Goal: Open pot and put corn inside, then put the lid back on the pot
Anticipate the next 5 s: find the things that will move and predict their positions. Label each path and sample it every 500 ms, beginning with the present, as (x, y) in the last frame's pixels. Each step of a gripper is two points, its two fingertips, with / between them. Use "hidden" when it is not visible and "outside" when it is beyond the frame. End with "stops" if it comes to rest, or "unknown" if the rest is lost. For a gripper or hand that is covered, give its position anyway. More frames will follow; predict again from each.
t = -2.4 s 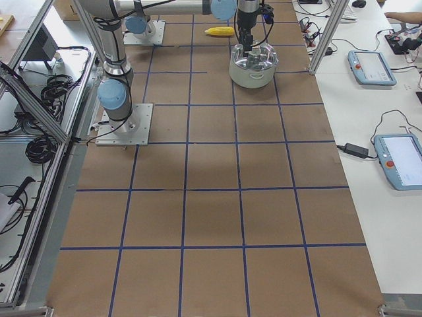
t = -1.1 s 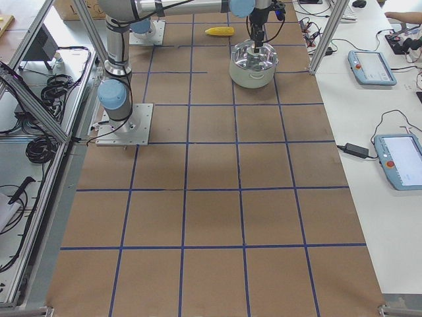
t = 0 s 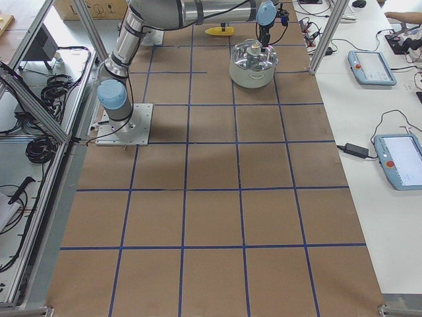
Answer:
glass pot lid: (254, 55) (254, 55) (254, 55) (255, 55) (259, 55) (261, 57) (258, 66) (255, 74) (255, 81) (255, 85) (257, 82)
yellow corn cob: (220, 31) (220, 31) (220, 28) (220, 26) hidden hidden hidden hidden hidden (247, 50) (250, 55)
left gripper: (224, 32)/(224, 24) (224, 33)/(224, 28) (225, 29)/(225, 25) (225, 26)/(225, 22) outside outside outside outside outside (251, 52)/(251, 46) outside
right gripper: (264, 52)/(262, 45) (261, 52)/(259, 46) (259, 53)/(258, 47) (259, 53)/(259, 48) (263, 52)/(263, 48) (266, 55)/(265, 50) (263, 63)/(262, 58) (260, 71)/(259, 66) (259, 78)/(258, 72) (259, 82)/(258, 77) (261, 78)/(260, 73)

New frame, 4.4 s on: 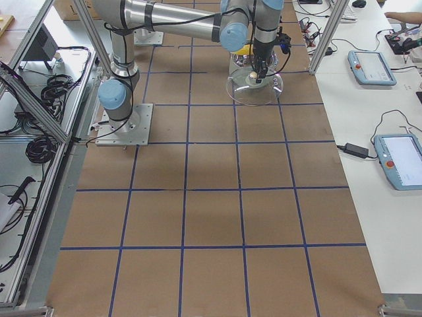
glass pot lid: (255, 86) (257, 82) (259, 78) (261, 72) (262, 62) (262, 53) (258, 53) (256, 53) stops
yellow corn cob: (247, 50) (250, 55) (252, 60) stops
right gripper: (258, 83)/(258, 77) (260, 79)/(260, 73) (262, 75)/(262, 69) (264, 68)/(263, 63) (265, 59)/(264, 54) (266, 50)/(266, 46) (263, 50)/(262, 46) (260, 51)/(260, 46) stops

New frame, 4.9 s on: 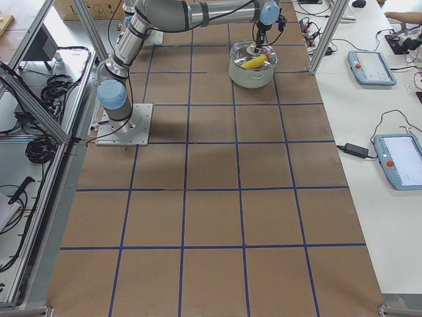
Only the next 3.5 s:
right gripper: (258, 53)/(257, 48) (259, 53)/(258, 48) (260, 53)/(259, 47) (269, 53)/(267, 47) (263, 55)/(261, 48) (256, 57)/(254, 50) (249, 59)/(247, 51) (250, 58)/(248, 51)

